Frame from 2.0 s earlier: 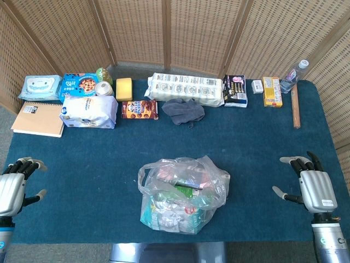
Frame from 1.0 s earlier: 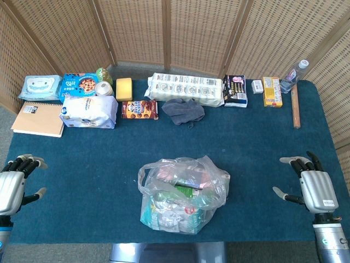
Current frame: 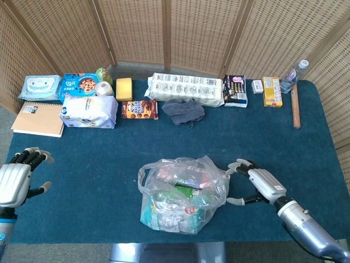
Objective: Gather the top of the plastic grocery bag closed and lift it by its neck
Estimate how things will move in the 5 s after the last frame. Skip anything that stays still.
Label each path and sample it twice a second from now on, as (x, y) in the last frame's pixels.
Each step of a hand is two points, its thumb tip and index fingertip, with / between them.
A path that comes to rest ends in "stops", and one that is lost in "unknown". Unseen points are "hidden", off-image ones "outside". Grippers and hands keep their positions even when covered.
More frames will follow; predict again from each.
right robot hand: (227, 199)/(226, 174) (219, 200)/(220, 173) (215, 197)/(217, 171) (208, 198)/(209, 172) (199, 180)/(196, 159) (217, 149)/(197, 146) (232, 144)/(205, 144) (222, 155)/(198, 151) (214, 165)/(195, 158) (209, 165)/(193, 157) (208, 149)/(186, 155)

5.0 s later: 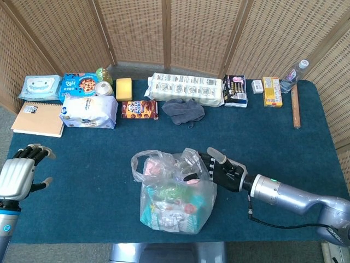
translucent plastic grocery bag: (177, 191) (177, 191) (177, 191) (176, 192) (176, 191) (178, 188) (178, 187) (178, 187) (178, 187) (179, 183) (179, 182)
left robot hand: (52, 178)/(55, 158) (53, 178)/(56, 158) (53, 178)/(56, 158) (52, 178)/(55, 159) (52, 179)/(55, 159) (53, 180)/(57, 159) (53, 180)/(57, 159) (53, 180)/(57, 159) (55, 178)/(58, 158) (70, 171)/(76, 152) (99, 170)/(114, 152)
right robot hand: (208, 149)/(185, 155) (208, 145)/(194, 155) (205, 152)/(193, 161) (202, 159)/(188, 166) (204, 150)/(191, 157) (208, 143)/(197, 148) (205, 151)/(190, 157) (204, 150)/(200, 157) (212, 147)/(197, 150) (227, 135)/(205, 138) (228, 131)/(205, 135)

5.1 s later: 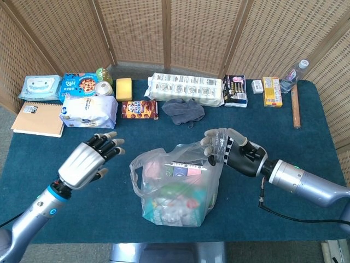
left robot hand: (107, 169)/(124, 152) (135, 173)/(151, 159) (143, 169)/(153, 161) (149, 160)/(158, 152) (157, 151)/(170, 139) (165, 143)/(180, 132) (173, 140)/(190, 129) (177, 138)/(194, 125) (176, 135)/(194, 120) stops
right robot hand: (227, 130)/(205, 134) (227, 131)/(205, 135) (227, 133)/(205, 137) (226, 136)/(203, 142) (227, 137)/(198, 149) (231, 131)/(194, 152) (219, 130)/(184, 151) (213, 130)/(179, 149) (210, 130)/(177, 145) stops

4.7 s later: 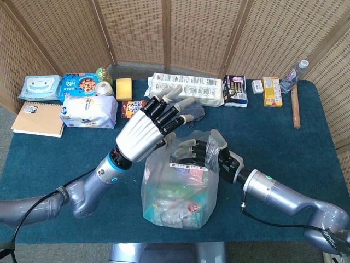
left robot hand: (174, 134)/(193, 118) (176, 133)/(195, 117) (178, 133)/(197, 116) (179, 133)/(199, 117) (179, 134)/(200, 117) (177, 132)/(198, 116) (176, 131)/(197, 115) (176, 130)/(197, 114) (177, 130)/(198, 114) (179, 131)/(201, 114) (181, 131)/(203, 115)
right robot hand: (212, 130)/(179, 145) (207, 132)/(174, 147) (204, 133)/(172, 147) (203, 131)/(171, 146) (201, 129)/(169, 143) (205, 126)/(171, 140) (210, 122)/(173, 137) (207, 123)/(171, 137) (206, 125)/(169, 139) (201, 126)/(165, 141) (199, 125)/(164, 140)

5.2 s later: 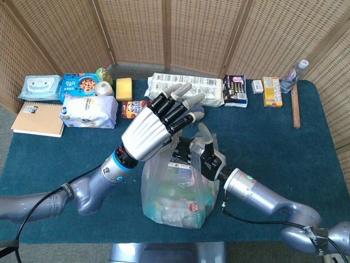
left robot hand: (181, 131)/(204, 115) (178, 130)/(199, 114) (177, 129)/(198, 113) (177, 127)/(197, 111) (177, 127)/(197, 110) (175, 124)/(195, 105) (172, 124)/(191, 104) (174, 123)/(194, 104) (177, 123)/(197, 105) (181, 124)/(202, 105) (184, 124)/(206, 105)
right robot hand: (200, 124)/(165, 140) (203, 122)/(167, 136) (203, 122)/(167, 136) (205, 121)/(168, 135) (208, 120)/(172, 134) (209, 121)/(172, 134) (214, 118)/(176, 131) (210, 122)/(173, 135) (207, 123)/(170, 136) (204, 125)/(166, 139) (203, 124)/(165, 140)

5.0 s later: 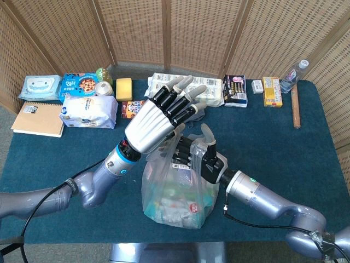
left robot hand: (184, 124)/(206, 105) (194, 127)/(220, 104) (191, 129)/(224, 100) (182, 136)/(215, 98) (177, 138)/(209, 99) (175, 140)/(205, 99) (168, 137)/(196, 96) (171, 138)/(199, 98) (172, 140)/(201, 100) (167, 149)/(200, 104) (164, 154)/(200, 106)
right robot hand: (203, 124)/(165, 140) (201, 125)/(165, 140) (202, 125)/(165, 140) (201, 125)/(164, 139) (200, 125)/(163, 139) (199, 125)/(162, 139) (198, 125)/(161, 139) (193, 127)/(156, 141) (192, 128)/(155, 142) (193, 128)/(156, 143) (193, 128)/(158, 143)

